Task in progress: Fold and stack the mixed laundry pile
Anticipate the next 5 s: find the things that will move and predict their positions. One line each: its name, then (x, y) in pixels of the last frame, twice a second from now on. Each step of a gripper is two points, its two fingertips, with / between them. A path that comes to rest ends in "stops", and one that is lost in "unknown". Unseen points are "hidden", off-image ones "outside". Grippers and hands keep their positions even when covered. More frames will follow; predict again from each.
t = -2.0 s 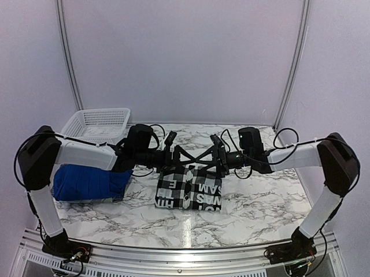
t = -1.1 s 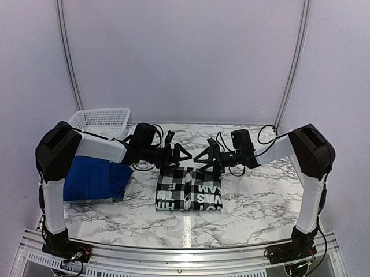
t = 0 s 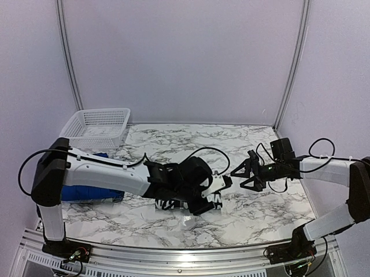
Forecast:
black and white plaid shirt: (188, 189) (188, 189) (189, 190) (191, 191) (199, 184) (235, 161) (239, 162) (223, 175) (214, 176) (209, 181) (189, 199)
robot's left gripper: (207, 189)/(213, 206) (217, 208)/(217, 210) (223, 202)/(223, 202) (224, 210)/(224, 210) (219, 196)/(223, 208) (185, 156)/(203, 173) (170, 151)/(190, 165) (150, 145)/(171, 152) (151, 153)/(171, 155) (172, 170)/(192, 170) (159, 169)/(174, 168)
robot's right gripper: (231, 174)/(241, 185) (235, 188)/(243, 201) (223, 190)/(230, 206) (209, 186)/(214, 200) (211, 191)/(211, 191) (243, 161)/(243, 161) (277, 126)/(277, 126) (210, 184)/(211, 182) (197, 142)/(210, 137) (224, 176)/(231, 176) (226, 174)/(234, 175)

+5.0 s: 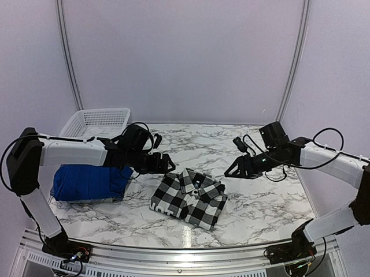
black and white plaid shirt: (189, 199) (189, 199) (189, 199) (188, 198) (188, 192) (187, 189) (187, 188) (190, 187) (194, 184) stops
robot's left gripper: (158, 169)/(174, 168) (163, 174)/(173, 174) (166, 176)/(171, 177) (167, 177)/(167, 177) (161, 172)/(161, 172) (160, 179)/(160, 179) (155, 159)/(164, 158) (171, 193)/(177, 192) (153, 174)/(169, 169) (139, 165)/(156, 155) (130, 168)/(148, 157)
robot's right gripper: (224, 176)/(232, 177) (227, 196)/(235, 197) (225, 198)/(226, 199) (225, 195)/(225, 195) (225, 182)/(225, 182) (222, 187)/(222, 187) (218, 158)/(226, 159) (203, 201)/(207, 205) (214, 182)/(220, 183) (183, 197)/(186, 191) (173, 211)/(176, 205)

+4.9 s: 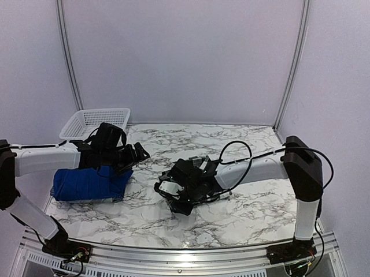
black and white plaid shirt: (194, 184) (194, 184) (200, 176) (199, 176) (199, 177) (181, 174) (155, 168) (135, 159) (116, 151) (104, 163) (98, 163)
robot's left gripper: (131, 167)/(149, 156) (129, 173)/(146, 162) (145, 171)/(161, 157) (167, 185)/(181, 169) (181, 175)/(181, 175) (167, 166)/(167, 166) (142, 158)/(143, 158) (130, 146)/(130, 146) (107, 136)/(107, 136) (83, 154)/(83, 153) (82, 155)/(83, 155)
robot's right gripper: (174, 211)/(177, 205) (175, 205)/(175, 205) (178, 182)/(178, 182) (174, 180)/(174, 180) (173, 181)/(174, 181) (178, 161)/(187, 153) (197, 173)/(210, 164) (202, 167)/(217, 159) (202, 168)/(217, 159) (201, 170)/(217, 160) (205, 169)/(220, 160)

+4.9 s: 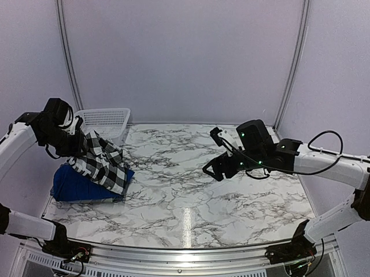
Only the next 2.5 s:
black and white plaid shirt: (101, 162) (92, 167) (88, 169) stops
robot's left gripper: (85, 153)/(85, 152) (73, 160)/(74, 160) (58, 156)/(77, 155) (70, 169)/(89, 161) (66, 166)/(85, 157) (74, 117)/(94, 107)
robot's right gripper: (204, 170)/(219, 161) (205, 170)/(220, 160) (208, 169)/(223, 160) (209, 168)/(224, 159) (223, 160)/(240, 155) (250, 144)/(267, 147)

